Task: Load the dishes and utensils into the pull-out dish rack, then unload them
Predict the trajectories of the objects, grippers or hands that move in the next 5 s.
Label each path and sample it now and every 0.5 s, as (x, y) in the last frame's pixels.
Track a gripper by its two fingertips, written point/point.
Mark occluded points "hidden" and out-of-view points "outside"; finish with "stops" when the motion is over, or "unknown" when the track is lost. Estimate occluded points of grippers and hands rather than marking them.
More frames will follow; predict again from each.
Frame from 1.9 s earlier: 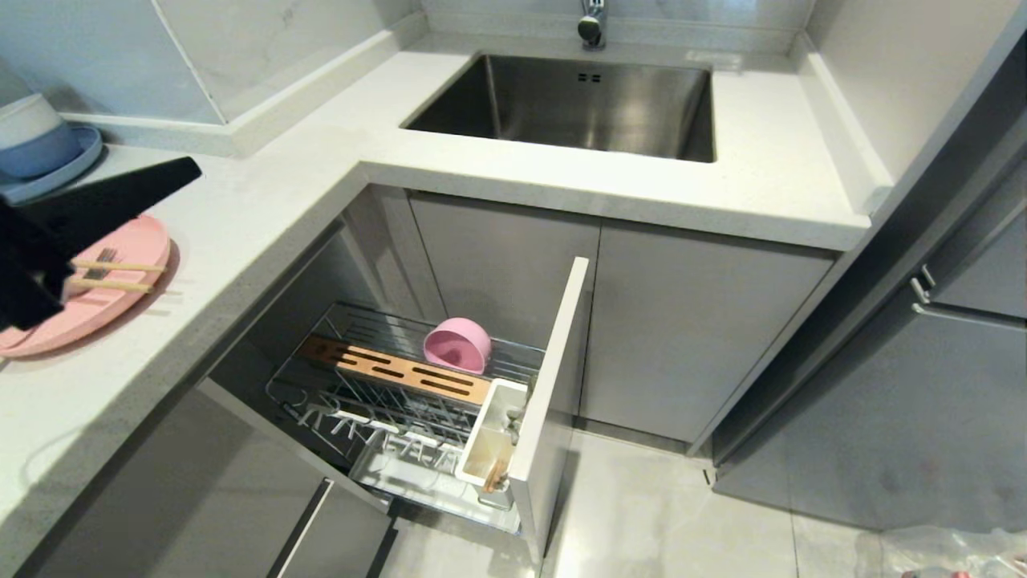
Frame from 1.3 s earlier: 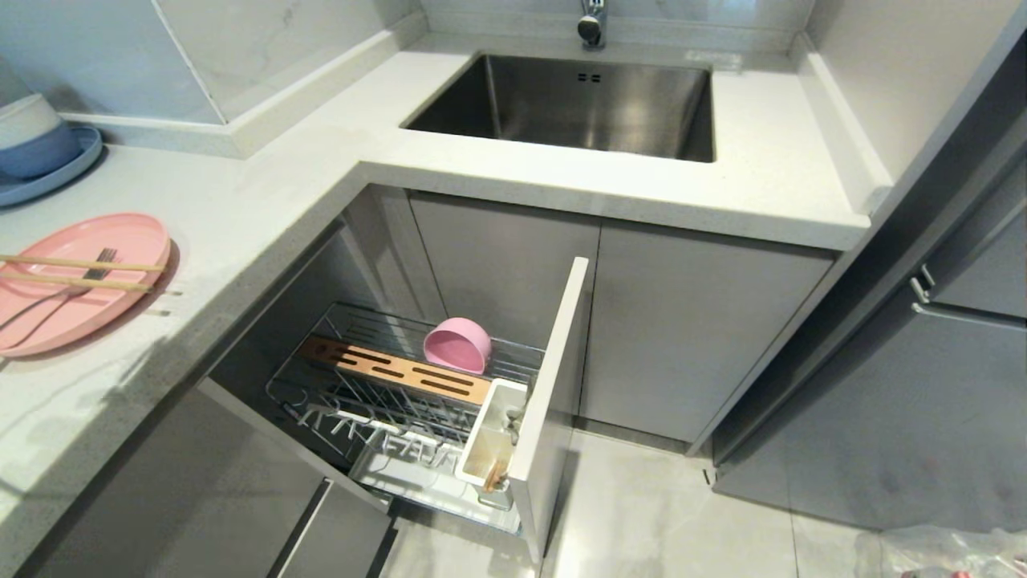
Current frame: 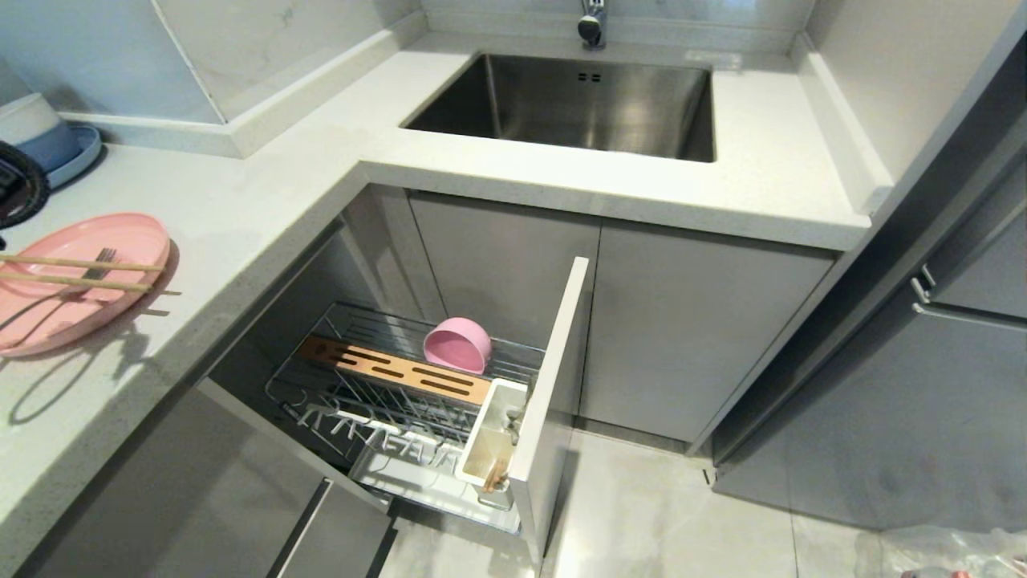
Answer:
wooden chopstick: (77, 263) (77, 263) (77, 263) (77, 263) (77, 264) (74, 263) (44, 246) (18, 192) (69, 199) (214, 385) (310, 459)
robot's left gripper: outside (18, 279)/(72, 236) (38, 309)/(120, 249) (46, 316)/(137, 251) (58, 312)/(135, 257) (90, 283)/(96, 279) (58, 268)/(64, 263) (4, 191)/(10, 185) (134, 183)/(138, 174) (284, 423)/(290, 416) (364, 485)/(371, 479)

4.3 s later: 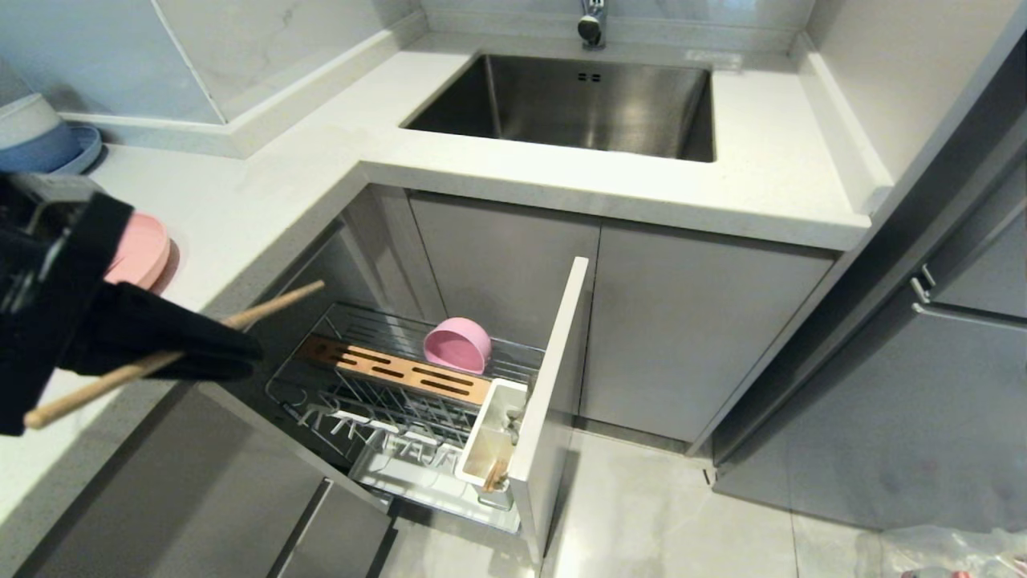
wooden chopstick: (177, 352) (288, 453) (346, 458) (400, 457) (454, 456) (471, 460) (481, 466) (486, 467) stops
robot's left gripper: (249, 359)/(255, 351) (333, 474)/(340, 468) (417, 499)/(424, 494) (456, 492)/(462, 488) (473, 474)/(479, 471) (480, 467)/(484, 464) (486, 467)/(490, 464) (492, 467)/(496, 464) (491, 466)/(495, 463) (474, 469)/(507, 445) (451, 446)/(506, 406)

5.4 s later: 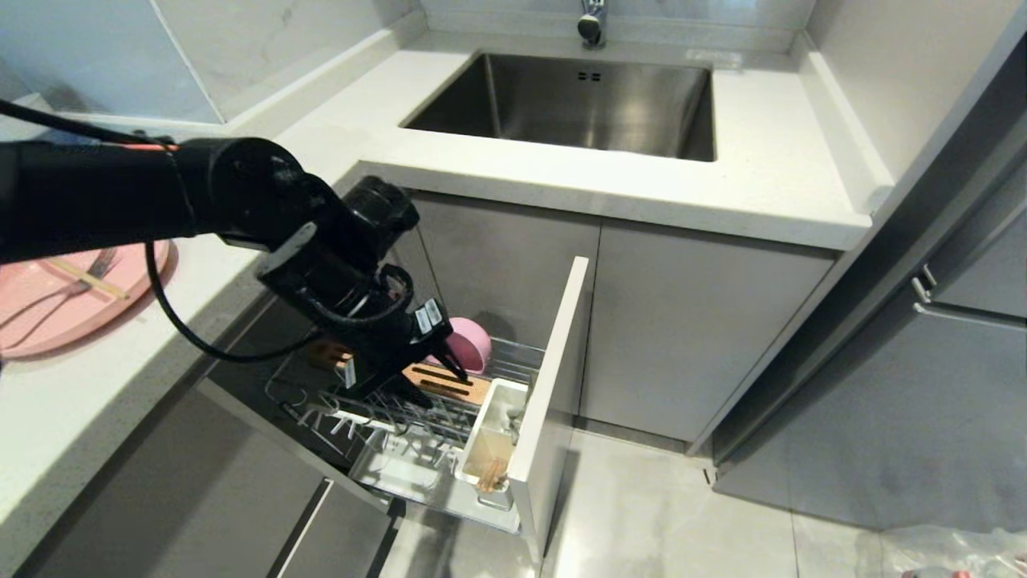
robot's left gripper: (433, 397)/(460, 377) (384, 291)/(386, 290) (128, 137)/(130, 136) outside outside outside/(37, 250) (29, 319)/(119, 254) (39, 324)/(133, 257) (41, 322)/(137, 255) (58, 315)/(130, 265) (93, 290)/(98, 287)

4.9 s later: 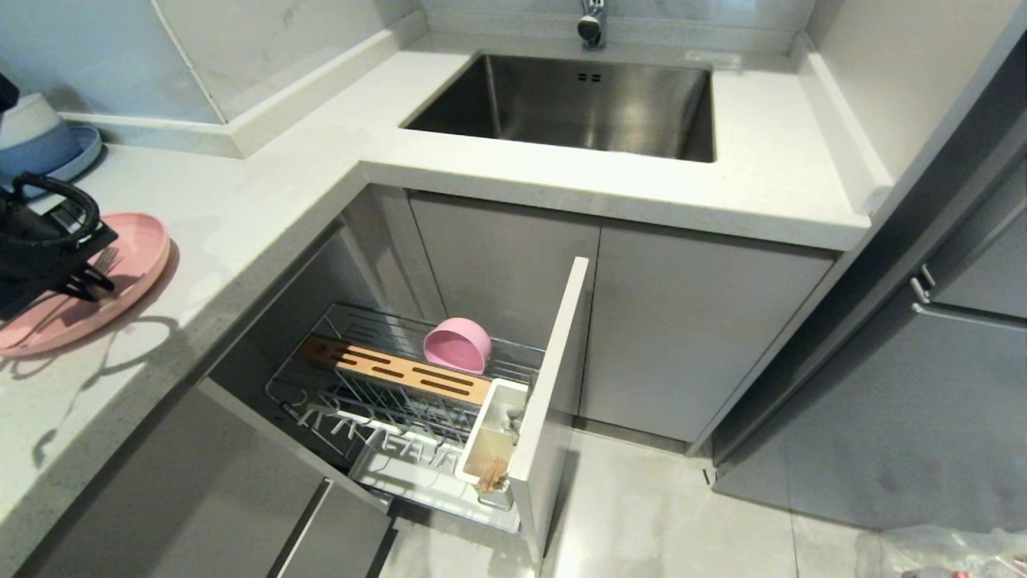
wooden chopstick: (67, 271) (47, 243) (43, 128) (172, 94) (276, 261) (380, 428) (446, 501) (471, 485) (480, 475) stops
robot's left gripper: (88, 294)/(102, 284) (76, 278)/(80, 275) (29, 86)/(33, 81) (244, 164)/(246, 158) (358, 430)/(363, 426) (421, 509)/(426, 506) (458, 524)/(463, 521) (478, 493)/(482, 490) (491, 484)/(494, 481) (495, 470)/(498, 468) (494, 467)/(496, 465)

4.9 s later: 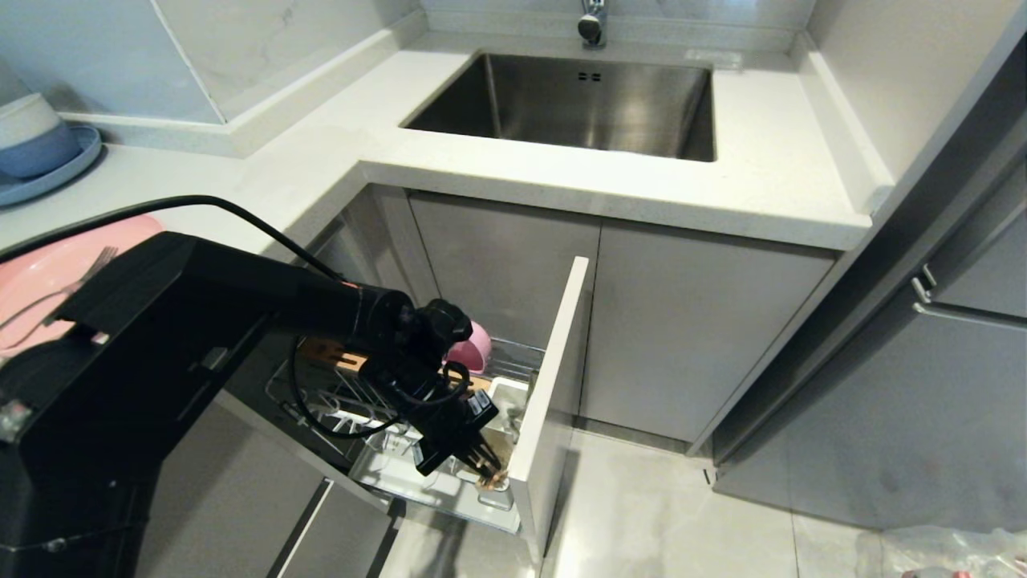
robot's left gripper: (494, 467)/(496, 464) (492, 471)/(500, 464) (473, 476)/(513, 440) (454, 436)/(508, 384) (449, 374)/(456, 367) (355, 267)/(356, 266) (13, 112)/(15, 110) outside outside outside outside

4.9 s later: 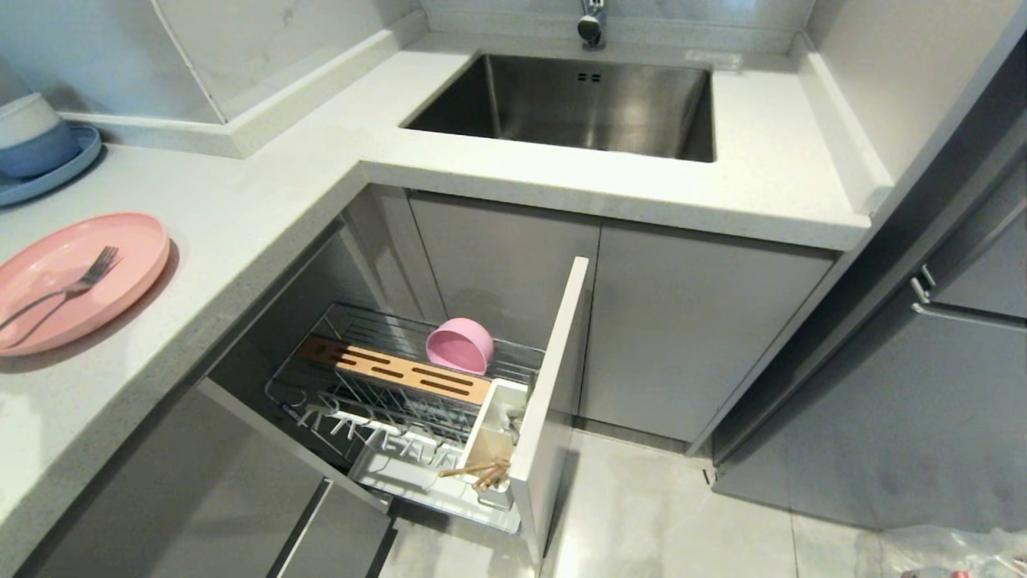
metal fork: (58, 292) (58, 292) (58, 292) (58, 292) (58, 292) (58, 292) (58, 292) (57, 292) (47, 291) (63, 276) (112, 246)
robot's left gripper: outside outside outside outside/(1, 324) outside/(34, 327) outside/(45, 324) outside/(50, 326) outside/(35, 326) (2, 322)/(5, 322) outside outside

